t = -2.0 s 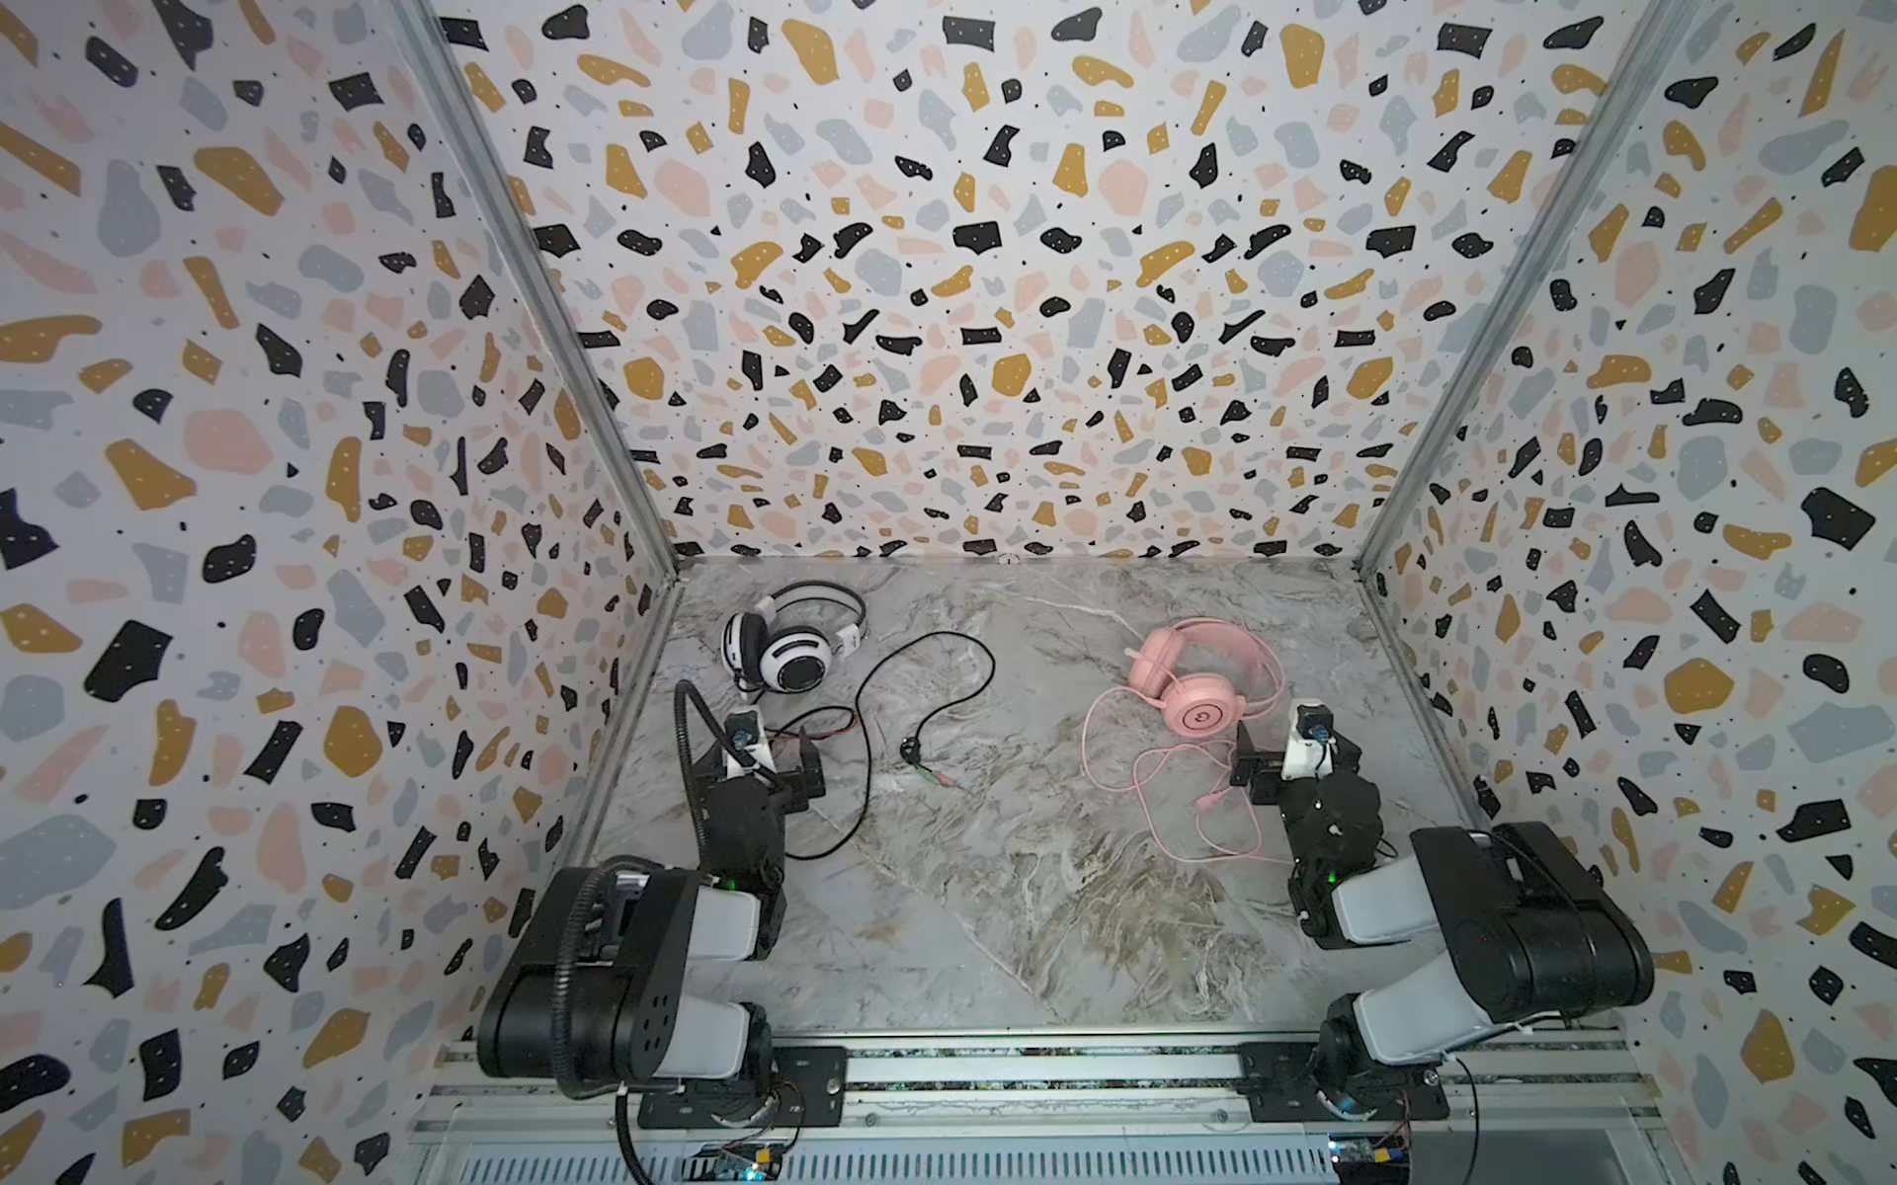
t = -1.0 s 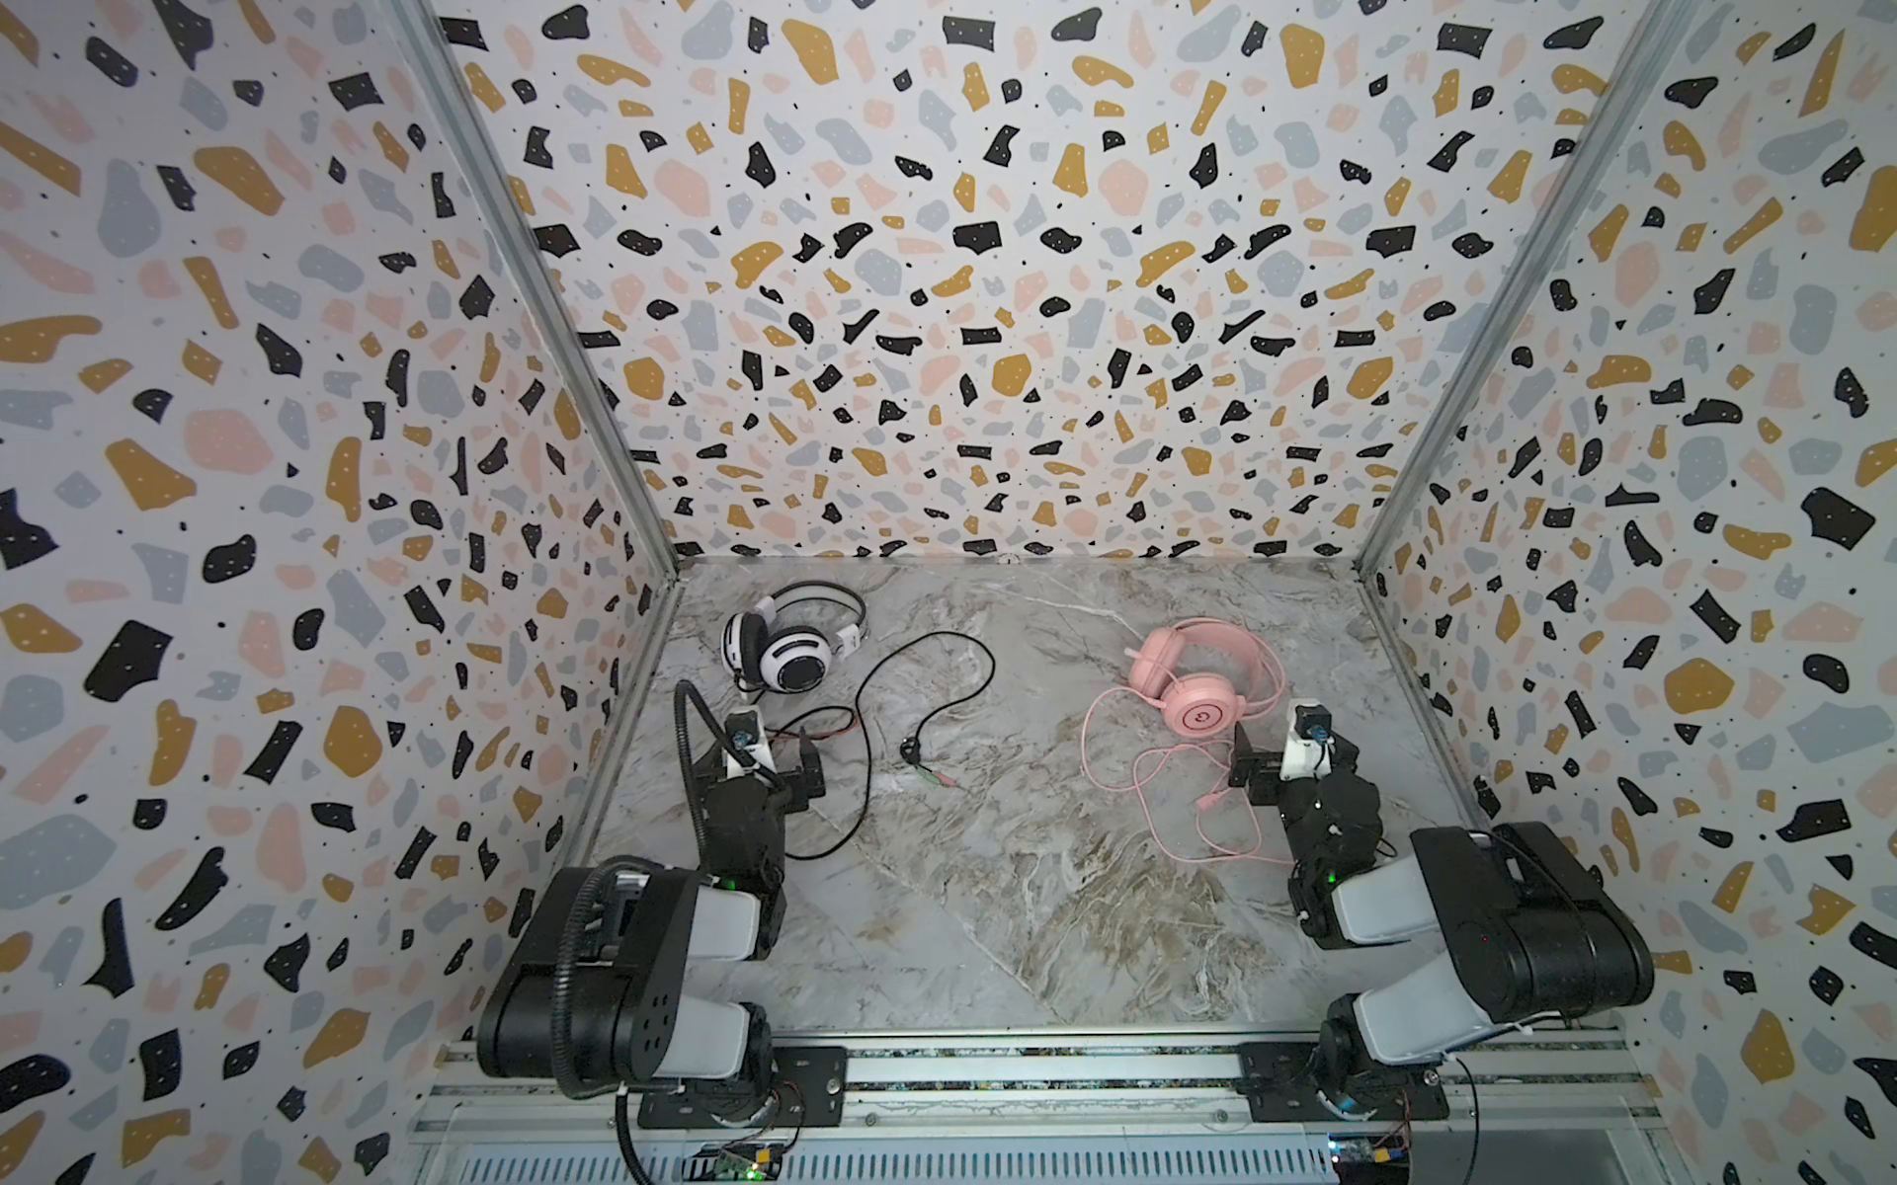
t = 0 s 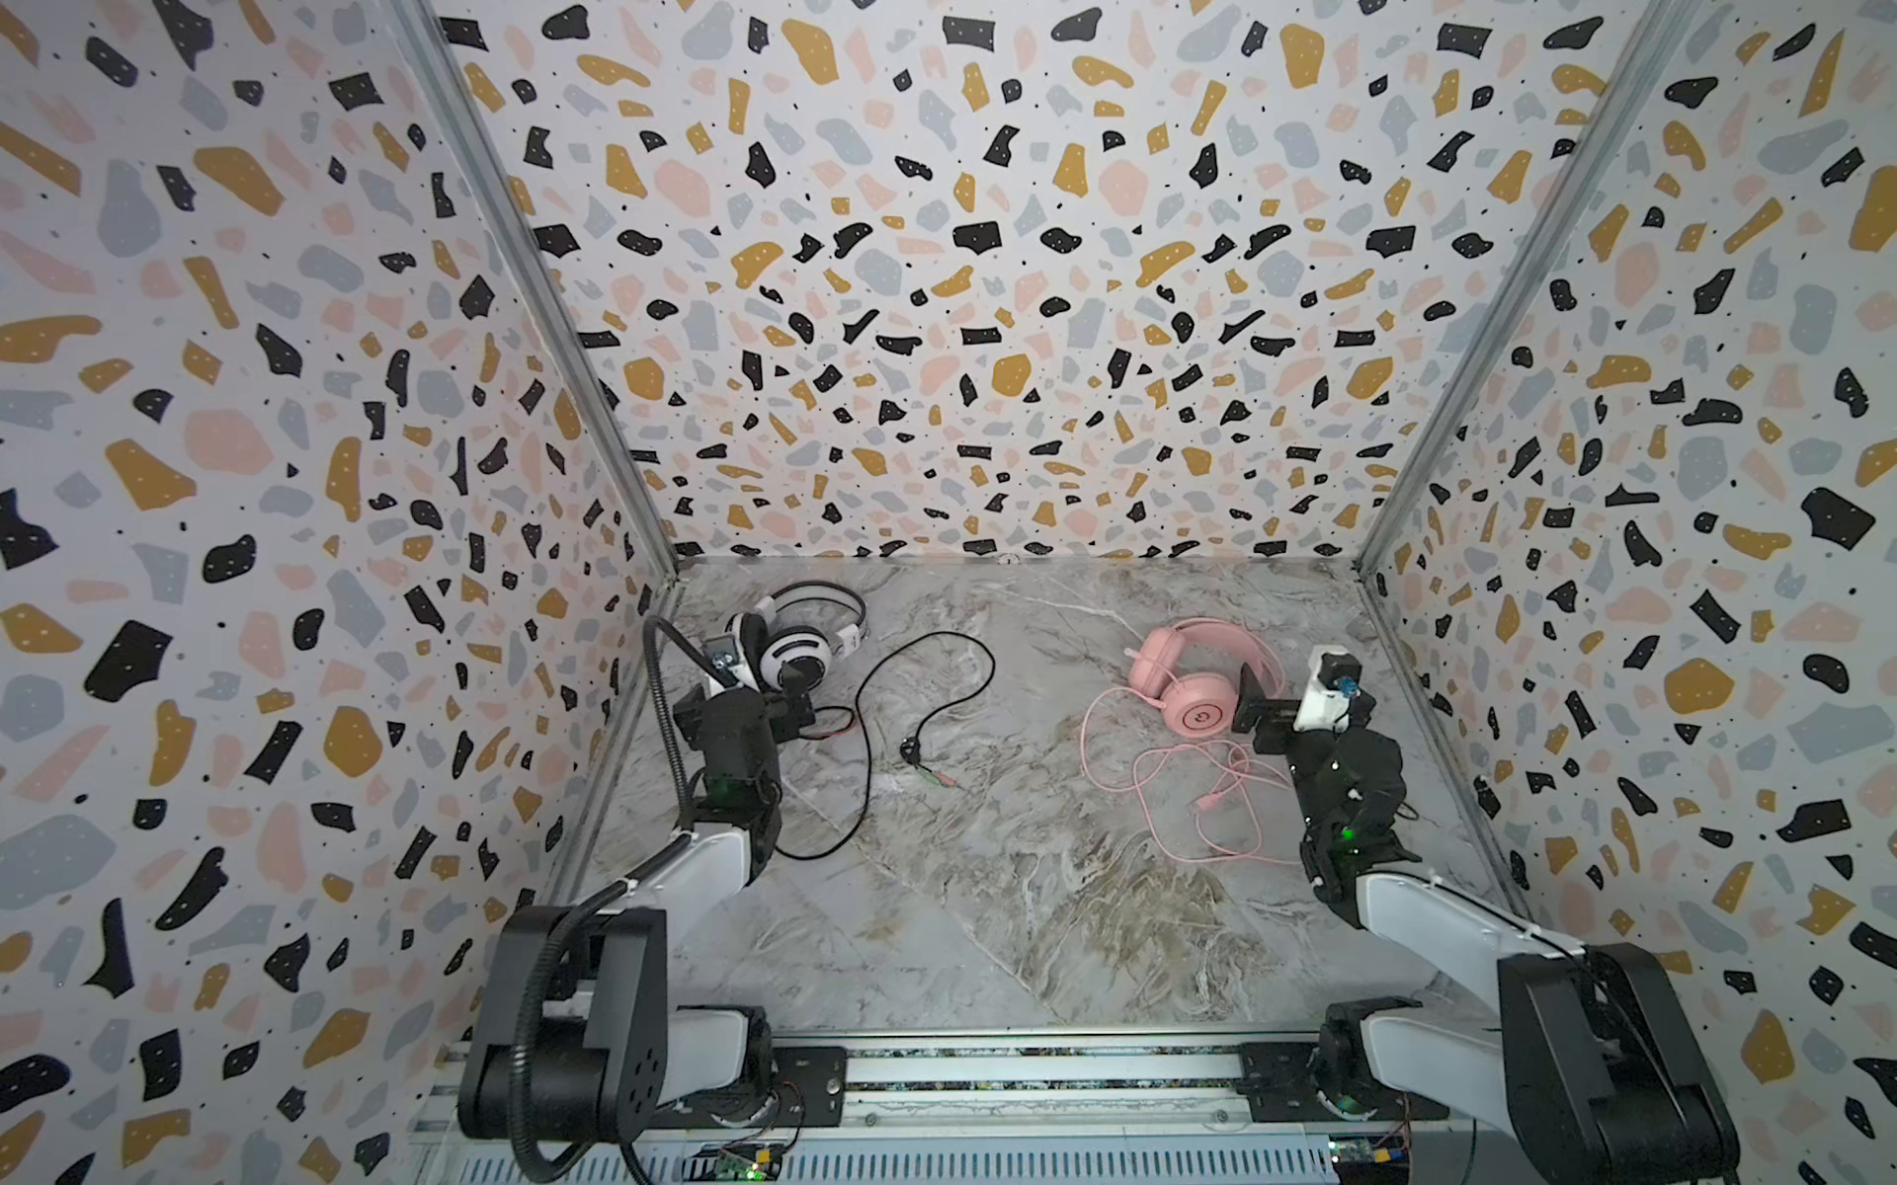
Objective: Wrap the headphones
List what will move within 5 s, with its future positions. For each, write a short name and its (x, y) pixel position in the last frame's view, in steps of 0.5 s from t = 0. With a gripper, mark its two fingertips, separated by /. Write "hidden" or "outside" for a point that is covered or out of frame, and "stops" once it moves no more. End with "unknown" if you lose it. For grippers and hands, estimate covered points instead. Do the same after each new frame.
black and white wired headphones: (794, 643) (794, 643) (794, 643) (794, 643) (854, 719) (940, 776) (920, 786) (909, 793) (900, 799) (915, 776) (907, 756)
robot's left gripper: (705, 688)/(783, 669) (705, 616)/(784, 594) (732, 584)/(799, 569) (733, 630)/(782, 616) (782, 738)/(828, 719) (845, 783)/(906, 759) (816, 739)/(885, 725) (805, 764)/(875, 755) (780, 757)/(849, 741) stops
robot's right gripper: (1253, 667)/(1330, 671) (1151, 665)/(1209, 659) (1049, 762)/(1099, 732) (1047, 818)/(1095, 785) (1041, 798)/(1089, 765) (997, 798)/(1050, 782) (937, 762)/(993, 752) (893, 782)/(954, 764) (886, 811)/(950, 788) (926, 774)/(984, 759) (914, 753)/(953, 739)

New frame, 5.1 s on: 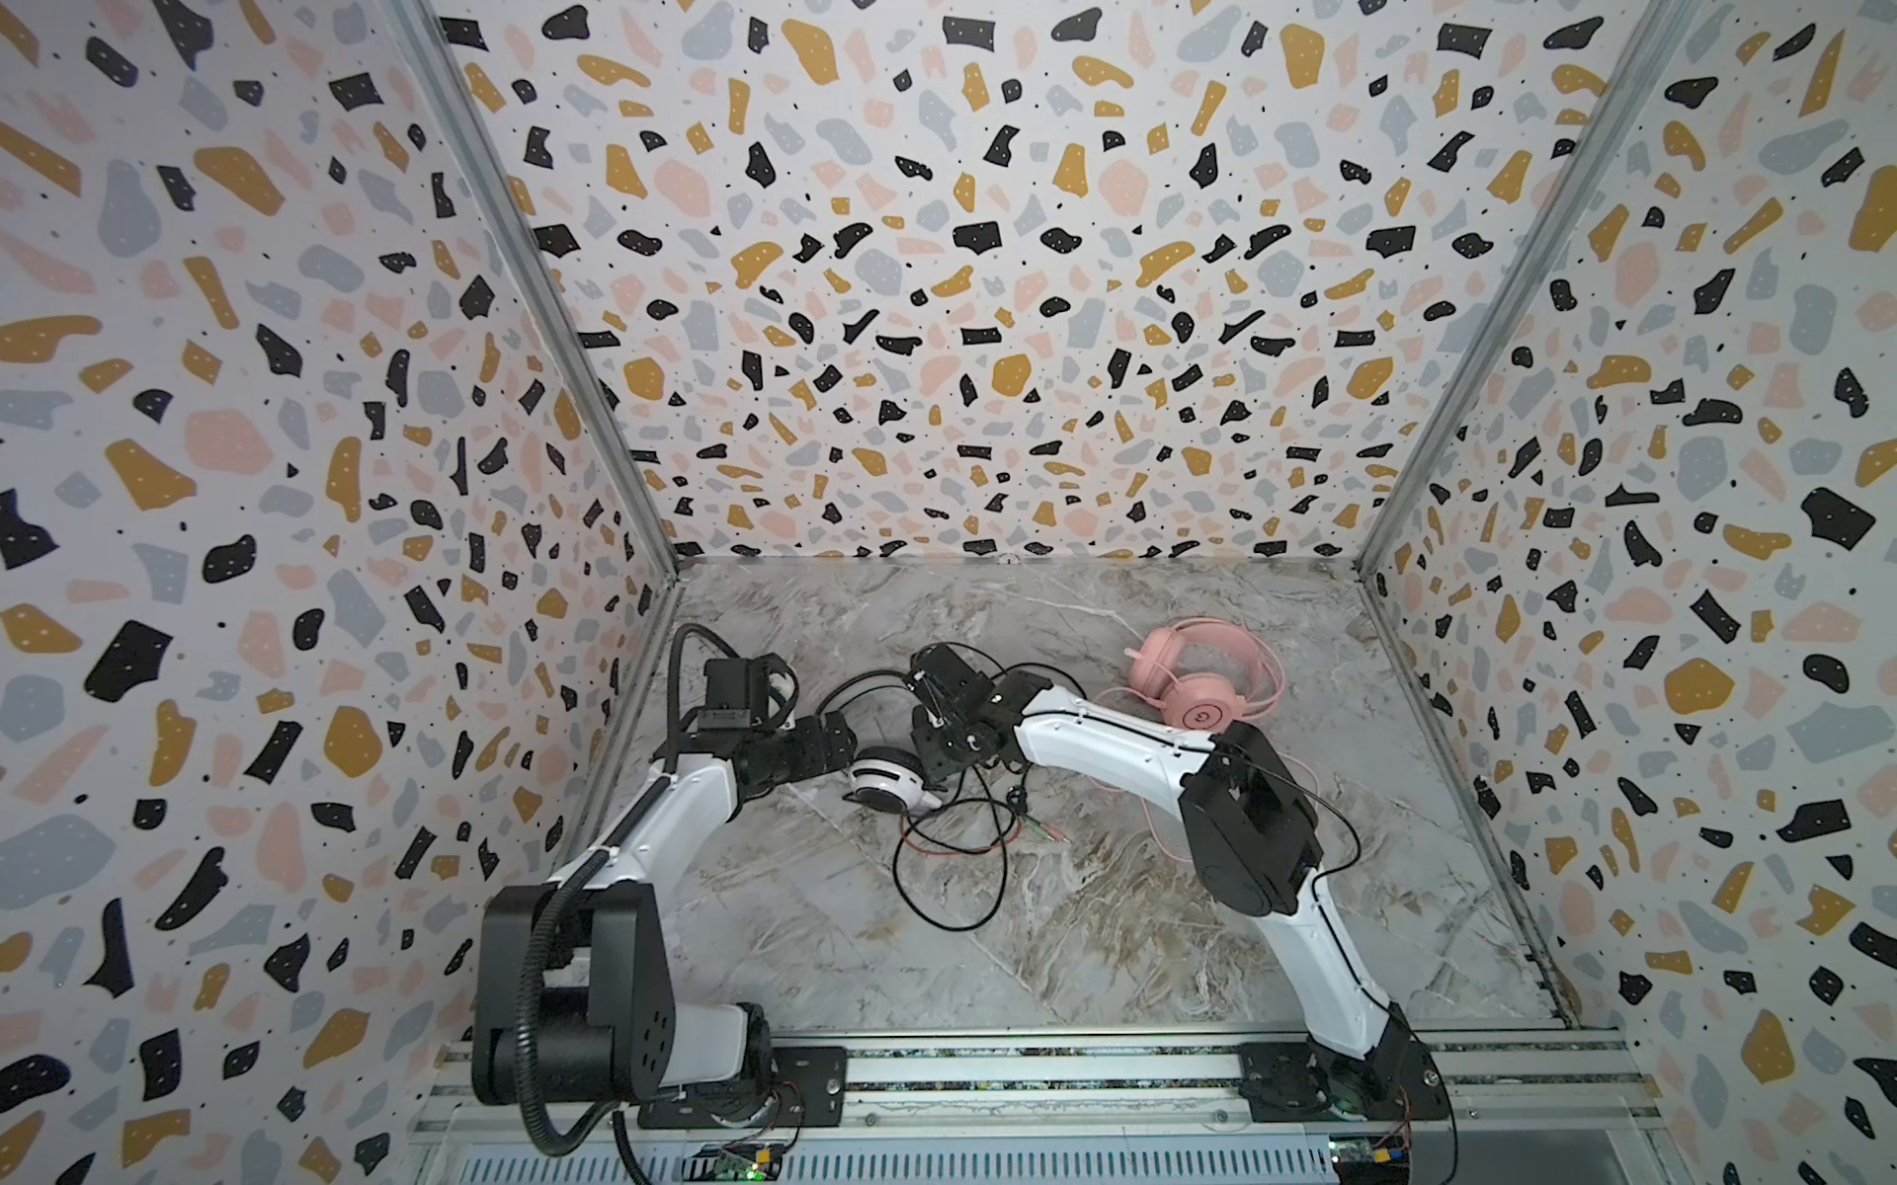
black and white wired headphones: (904, 752) (954, 776) (951, 764) (943, 758) (925, 739) (889, 684) (879, 610) (867, 575) (834, 529) (807, 535) (815, 560)
robot's left gripper: (790, 760)/(854, 743) (803, 755)/(863, 739) (858, 744)/(908, 735) (856, 730)/(880, 726) (850, 734)/(854, 734) (795, 675)/(798, 675) (776, 593)/(779, 592) (770, 566)/(773, 565) (729, 551)/(732, 549) (691, 583)/(693, 580) (730, 598)/(733, 596)
robot's right gripper: (920, 751)/(954, 738) (979, 747)/(1008, 734) (984, 731)/(1010, 719) (980, 736)/(1004, 721) (961, 737)/(998, 711) (1037, 699)/(1078, 678) (986, 800)/(1020, 772) (962, 797)/(982, 777) (973, 821)/(977, 817) (958, 783)/(961, 780) (1006, 714)/(1009, 712)

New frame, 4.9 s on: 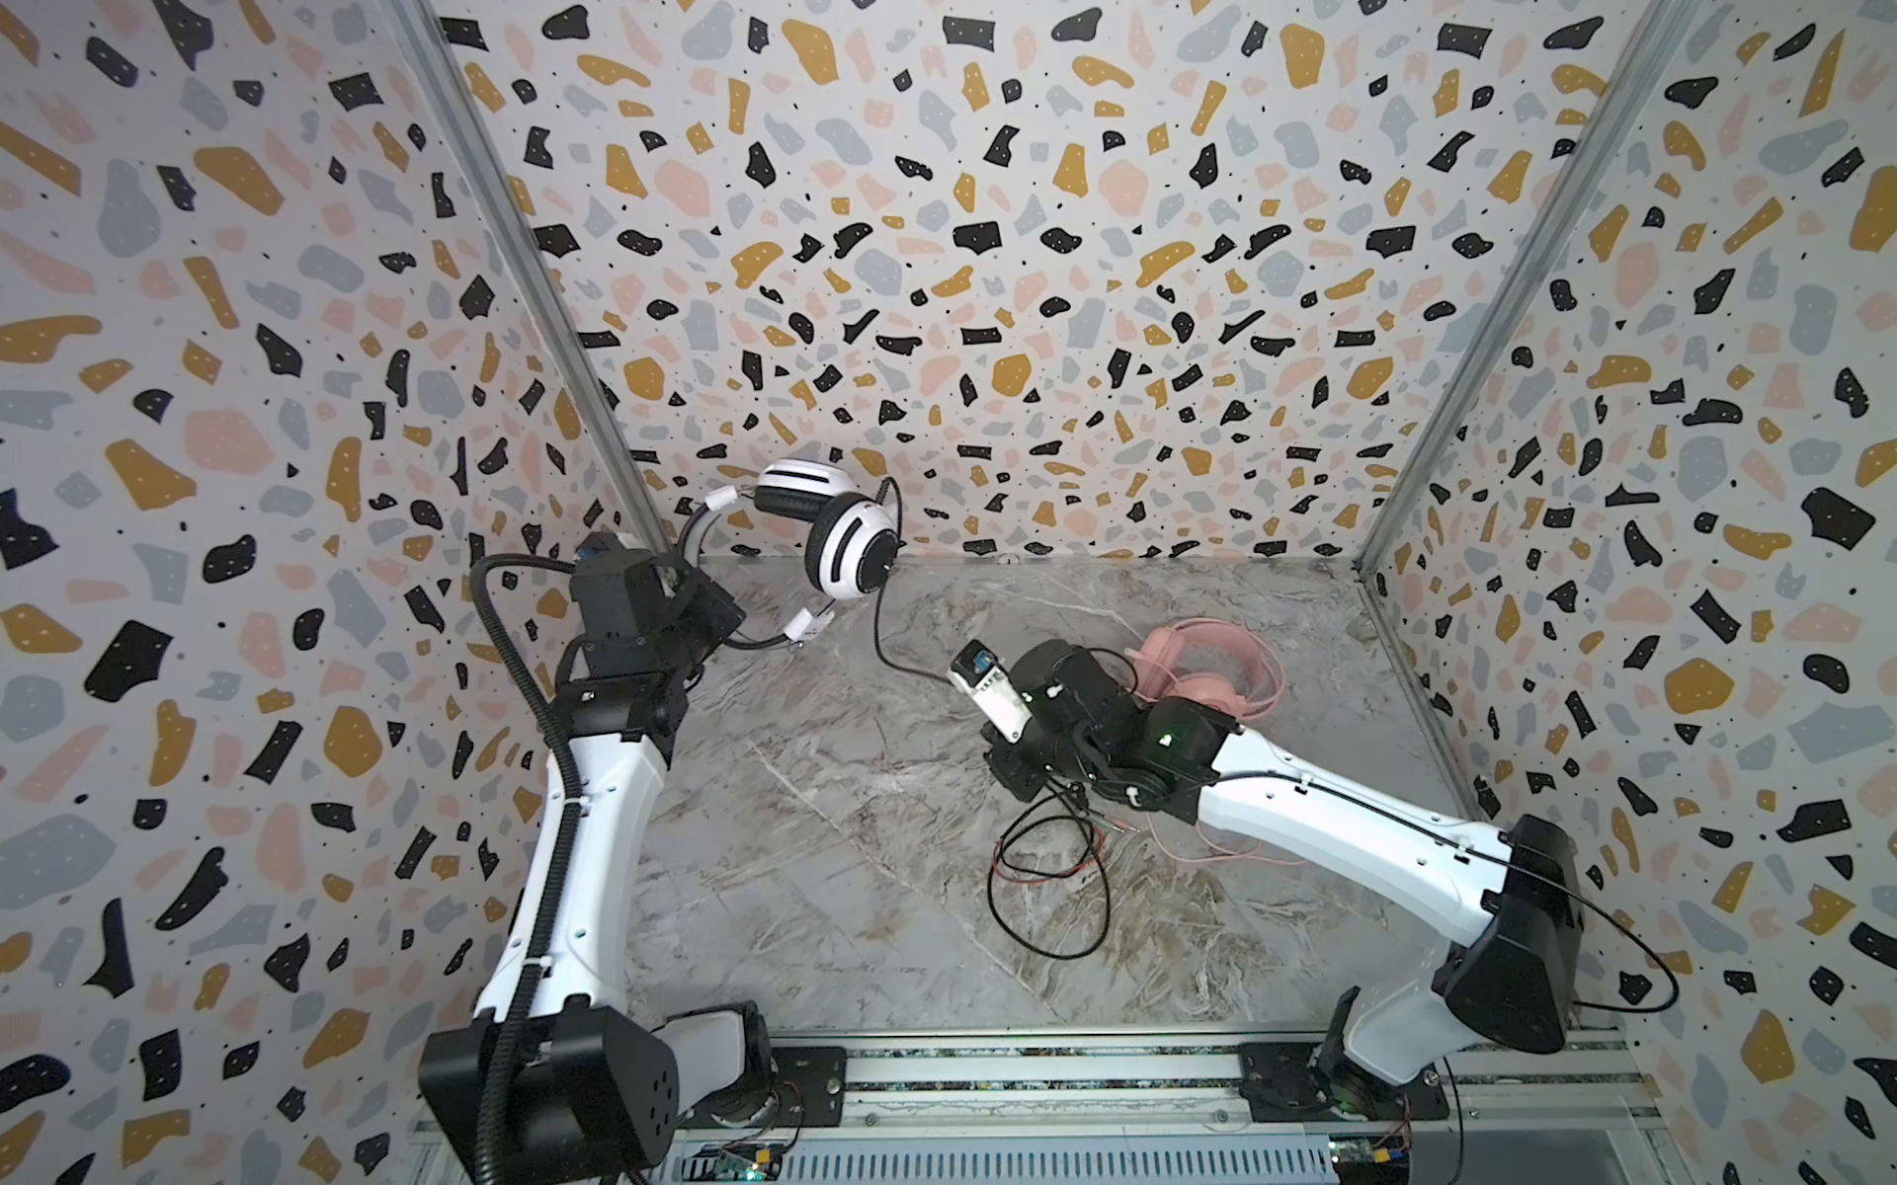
black and white wired headphones: (800, 548) (871, 611) (910, 665) (882, 630) (853, 594) (893, 624) (951, 693) (978, 748) (993, 747) (1000, 697) (992, 638)
robot's left gripper: (719, 595)/(722, 592) (791, 610)/(794, 609) (834, 641)/(836, 640) (798, 638)/(800, 636) (767, 640)/(769, 637) (795, 643)/(798, 642) (858, 685)/(861, 684) (896, 712)/(899, 713) (929, 705)/(932, 706) (941, 620)/(944, 621) (922, 571)/(924, 572)
robot's right gripper: (980, 728)/(983, 725) (1061, 670)/(1064, 669) (1046, 629)/(1049, 628) (993, 748)/(996, 746) (922, 773)/(924, 771) (878, 746)/(881, 743) (1033, 630)/(1036, 628) (1042, 647)/(1046, 644) (1026, 648)/(1031, 645) (993, 695)/(1008, 686) (992, 711)/(1006, 701)

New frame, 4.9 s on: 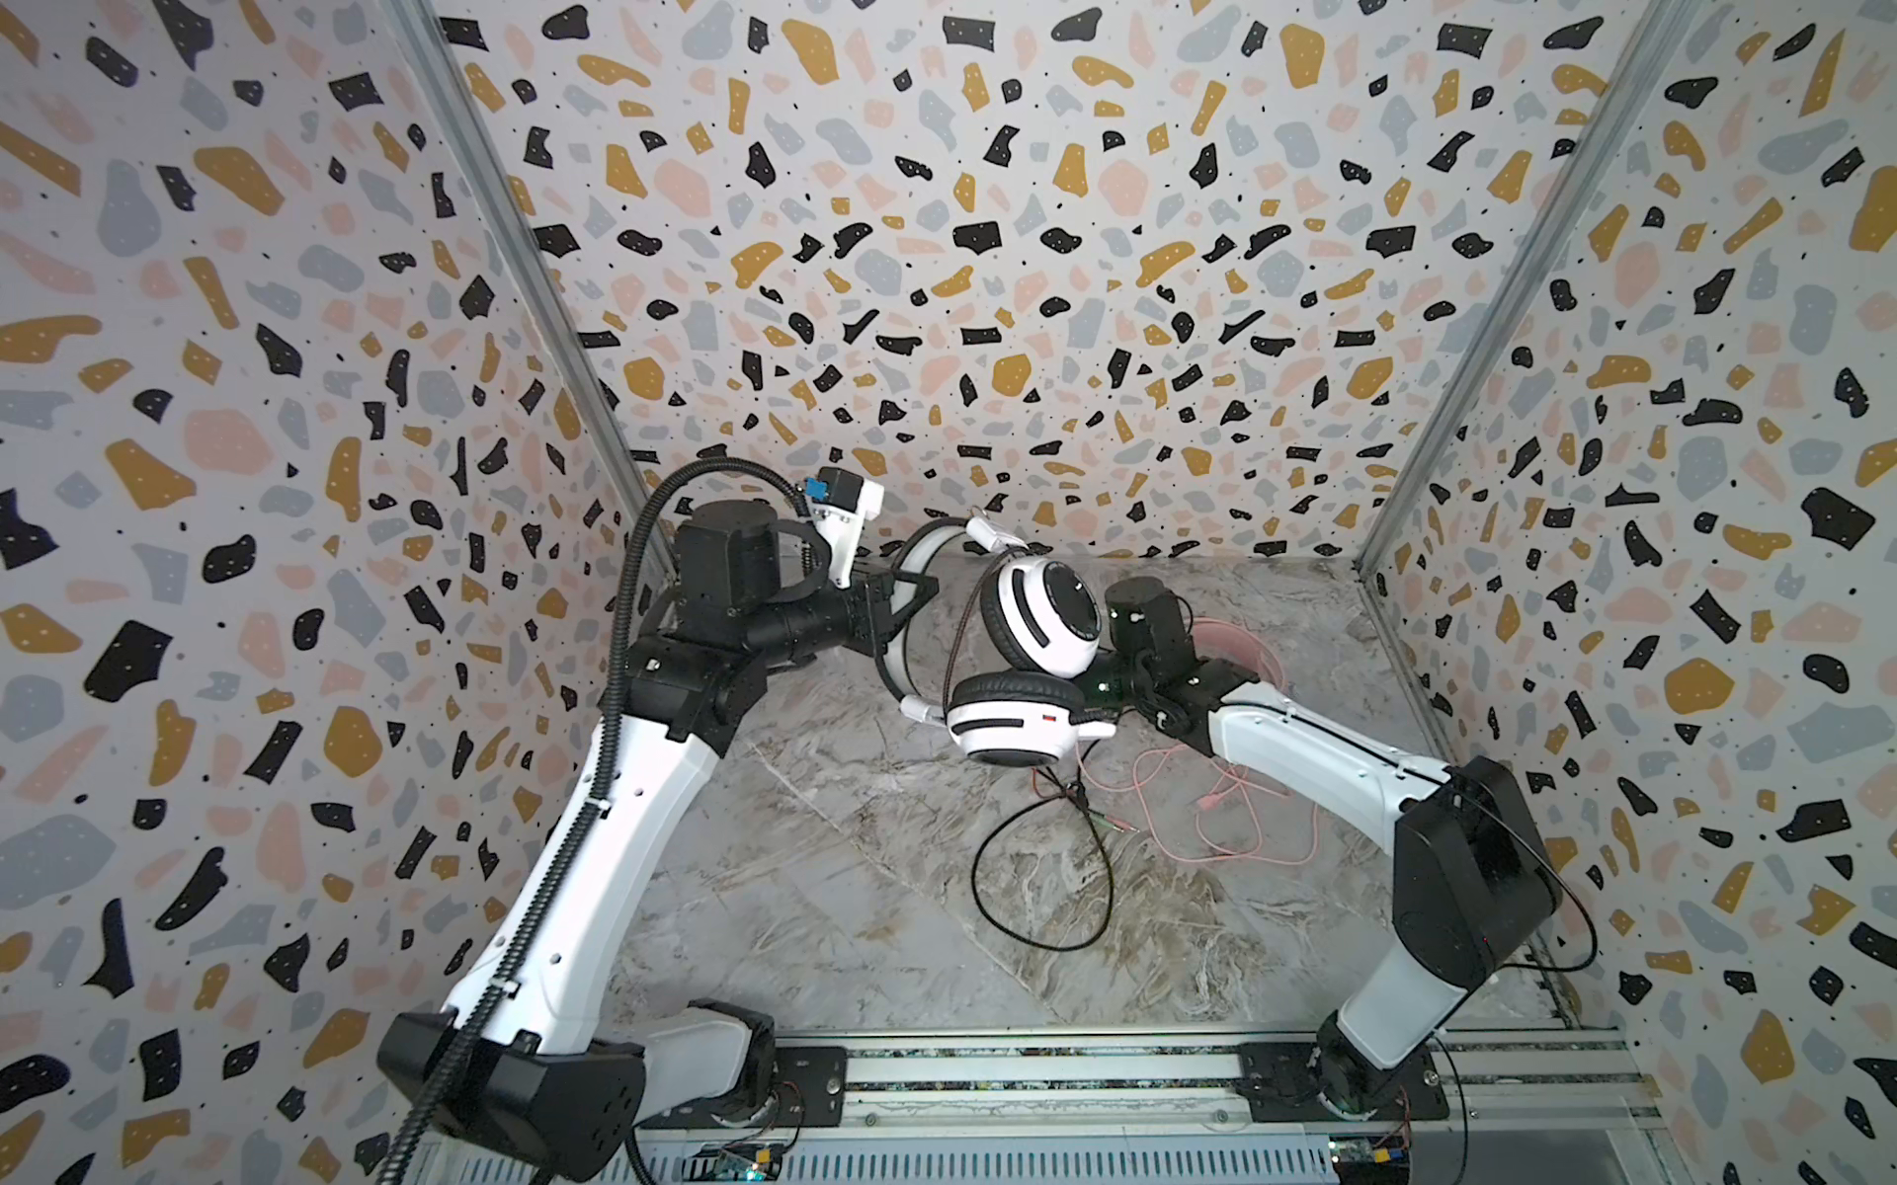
black and white wired headphones: (1002, 652) (951, 584) (934, 558) (916, 532) (898, 507) (867, 489) (836, 472) (827, 490) (831, 533) (836, 575) (925, 668)
robot's left gripper: (933, 584)/(936, 585) (883, 543)/(885, 543) (882, 534)/(884, 534) (859, 512)/(862, 512) (835, 492)/(837, 491) (798, 478)/(799, 477) (745, 473)/(747, 471) (693, 507)/(696, 505) (674, 535)/(677, 533) (723, 579)/(726, 578) (848, 641)/(851, 641)
robot's right gripper: (982, 694)/(995, 682) (1056, 710)/(1087, 690) (964, 761)/(990, 731) (945, 766)/(968, 739) (922, 763)/(941, 749) (945, 776)/(946, 776) (973, 794)/(973, 794) (989, 802)/(989, 801) (988, 787)/(988, 786) (984, 652)/(985, 651) (1042, 499)/(1043, 498)

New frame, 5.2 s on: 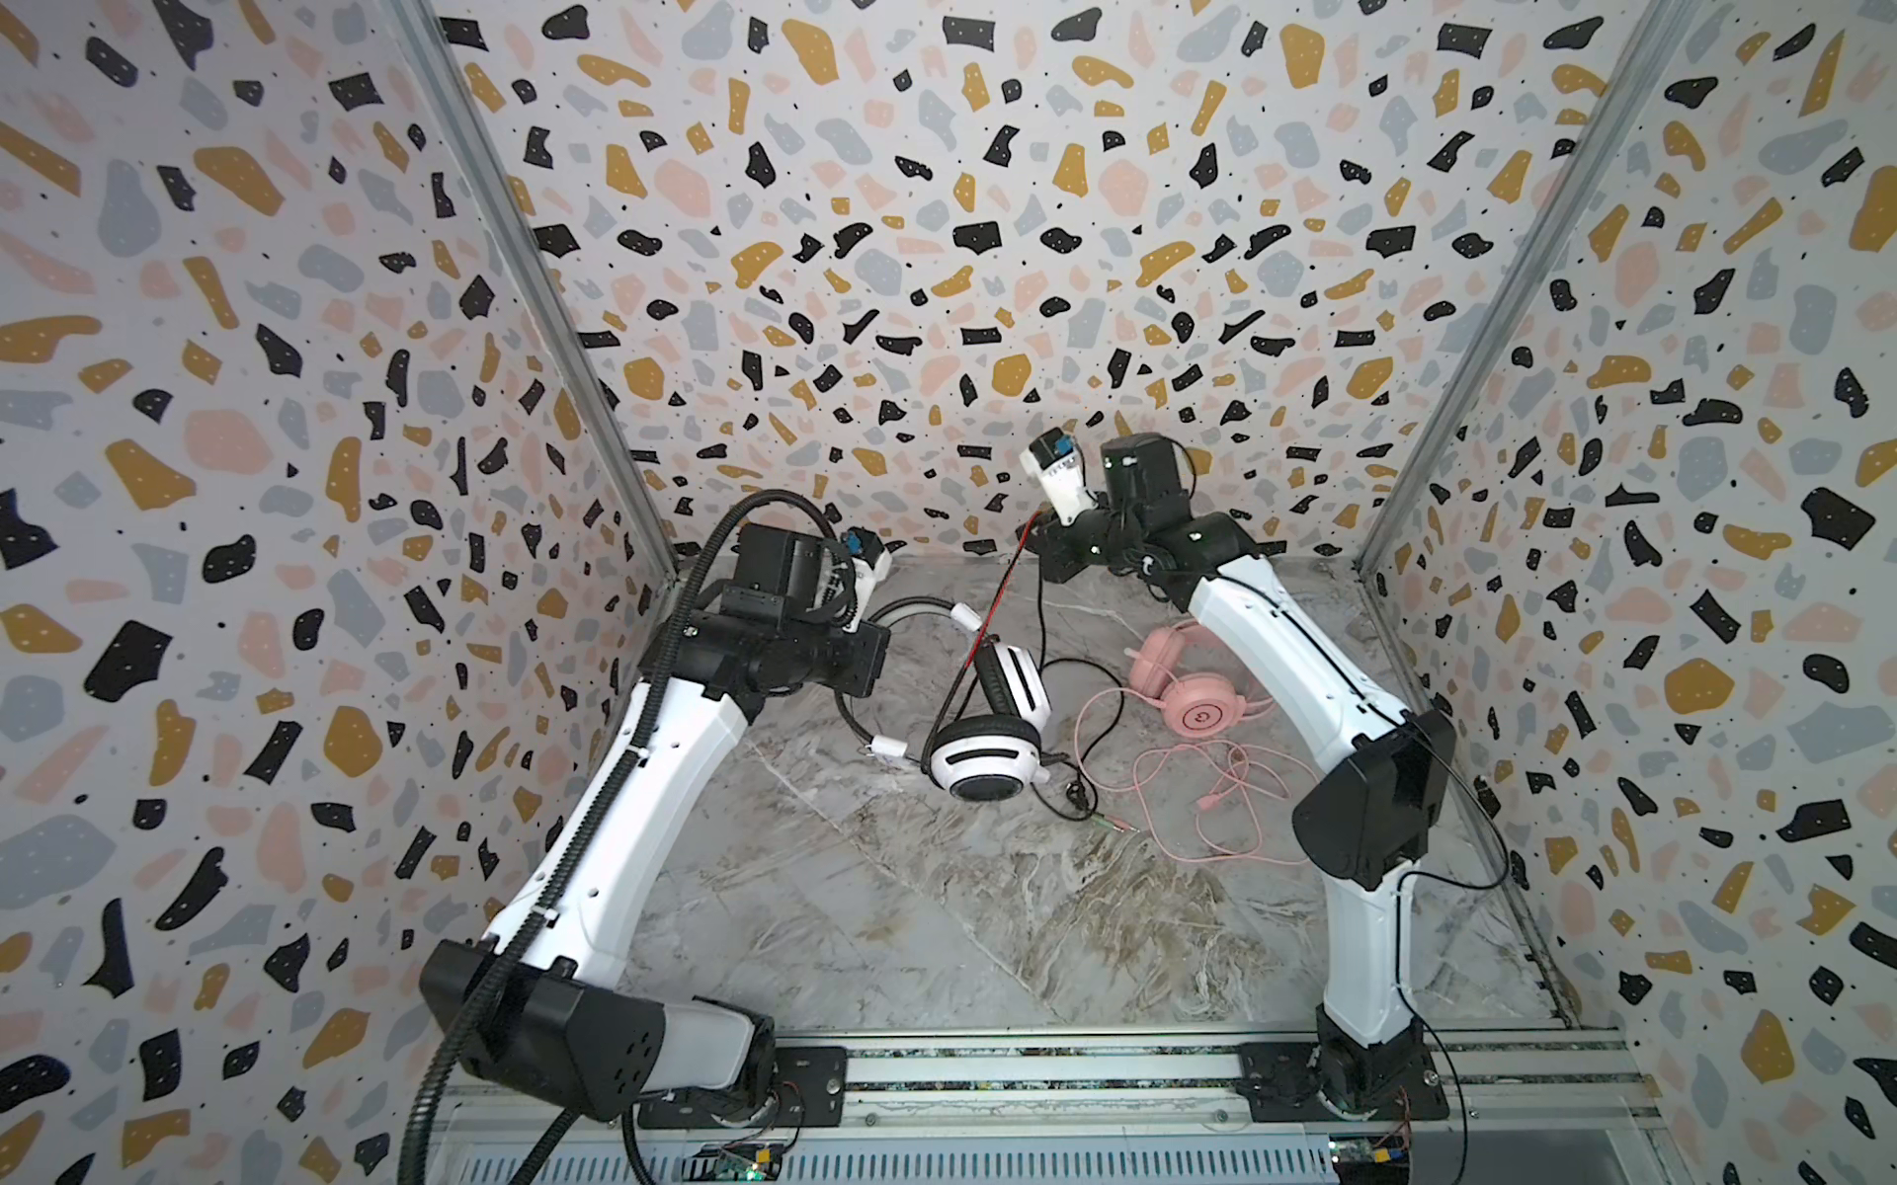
black and white wired headphones: (966, 711) (975, 684) (957, 621) (940, 557) (918, 522) (912, 512) (907, 504) (875, 515) (808, 539) (795, 586) (932, 693)
robot's left gripper: (882, 650)/(885, 651) (897, 617)/(900, 618) (903, 557)/(906, 558) (878, 515)/(881, 515) (815, 503)/(818, 502) (805, 481)/(809, 481) (803, 483)/(806, 482) (791, 483)/(795, 482) (680, 550)/(683, 548) (670, 603)/(674, 601) (858, 665)/(862, 665)
robot's right gripper: (1018, 531)/(1019, 531) (997, 649)/(1003, 646) (931, 666)/(941, 659) (940, 726)/(945, 723) (982, 753)/(992, 744) (930, 781)/(949, 761) (871, 797)/(881, 780) (901, 813)/(901, 813) (959, 822)/(959, 821) (982, 711)/(983, 710) (1029, 510)/(1030, 509)

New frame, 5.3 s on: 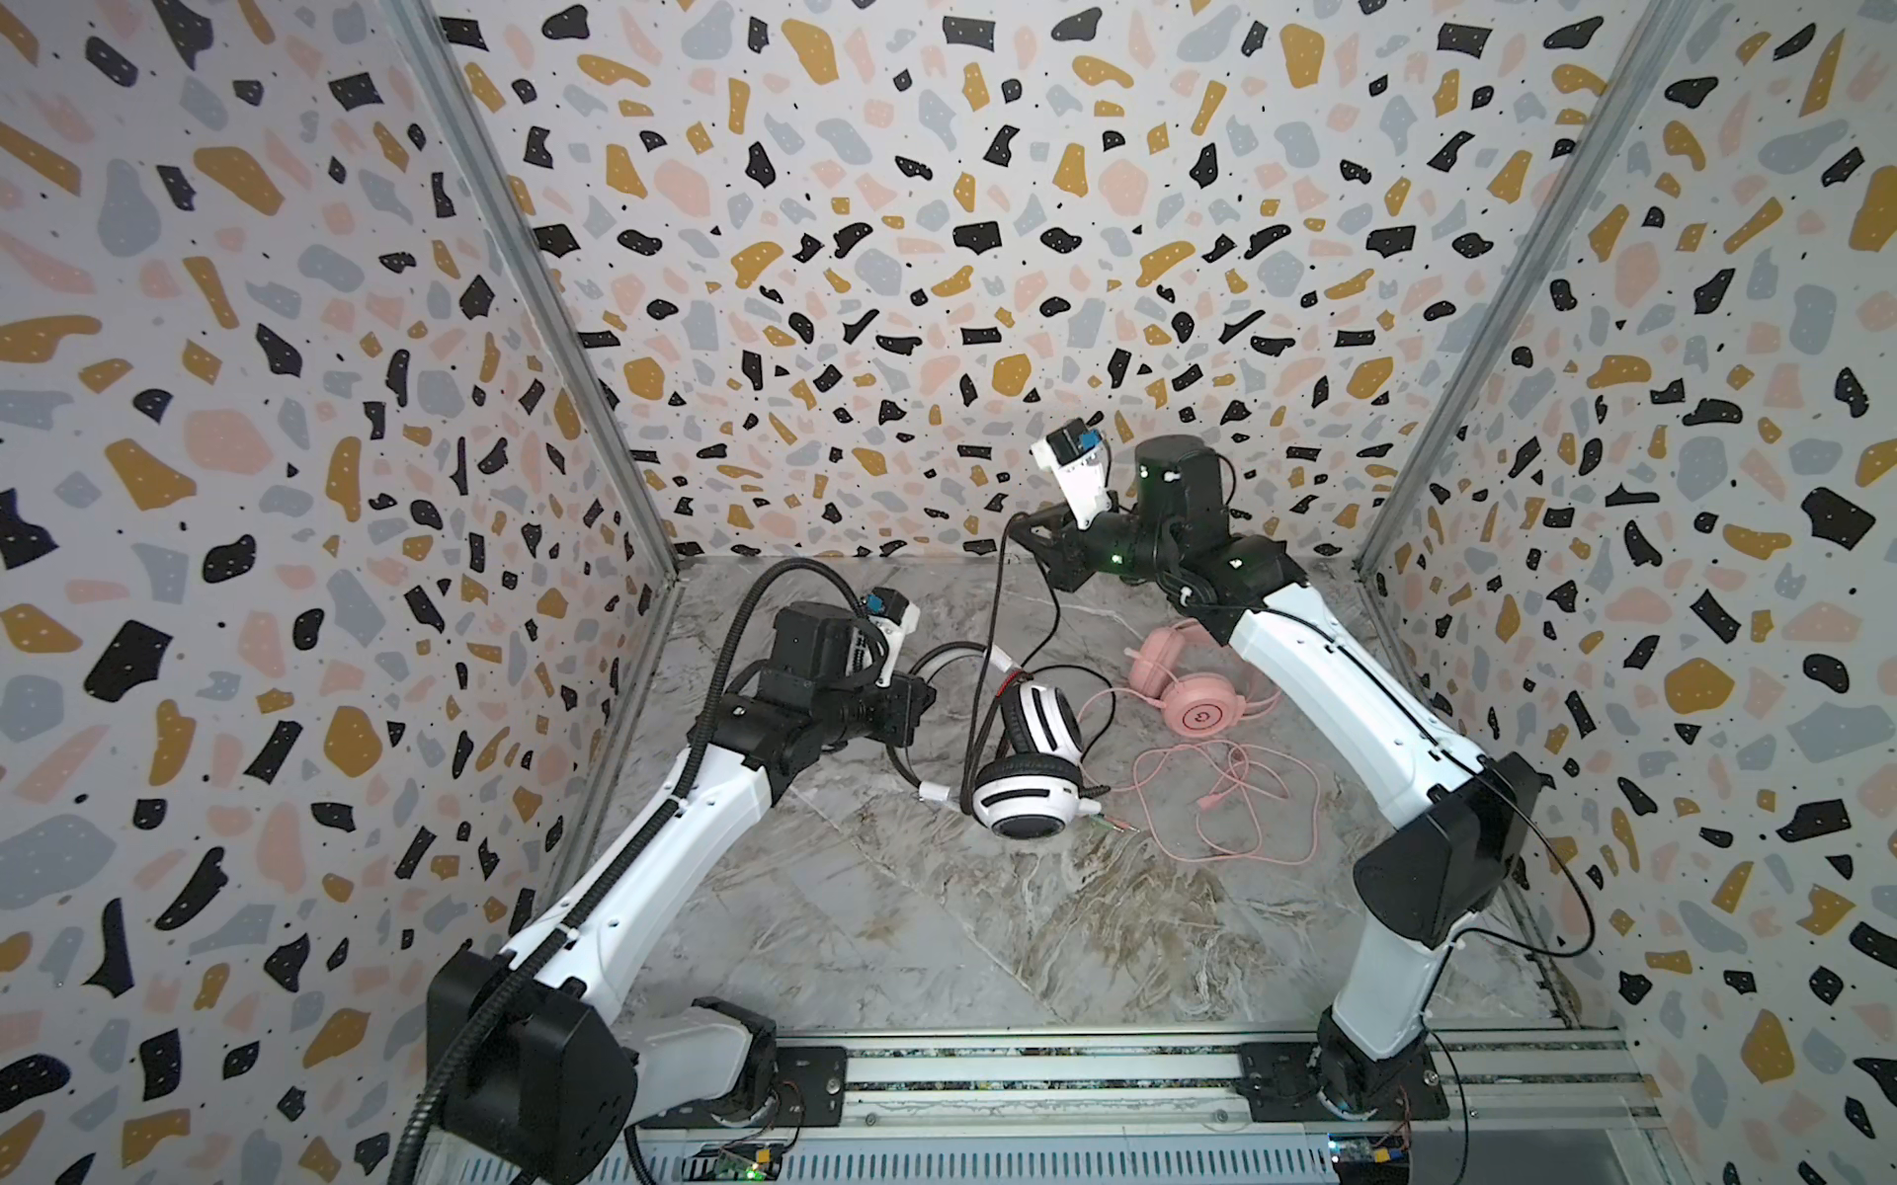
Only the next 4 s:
black and white wired headphones: (1005, 750) (1000, 745) (995, 748) (995, 763) (1001, 697) (997, 625) (941, 549) (892, 556) (917, 638)
robot's left gripper: (930, 695)/(933, 695) (924, 674)/(927, 675) (914, 679)/(917, 680) (916, 705)/(919, 706) (922, 629)/(925, 629) (930, 559)/(933, 560) (869, 515)/(872, 515) (737, 544)/(740, 542) (812, 654)/(815, 654)
robot's right gripper: (1010, 531)/(1010, 530) (1023, 669)/(1024, 669) (1054, 581)/(1055, 580) (1064, 562)/(1065, 561) (990, 674)/(990, 674) (945, 662)/(949, 657) (946, 680)/(947, 680) (962, 748)/(962, 747) (984, 671)/(985, 670)

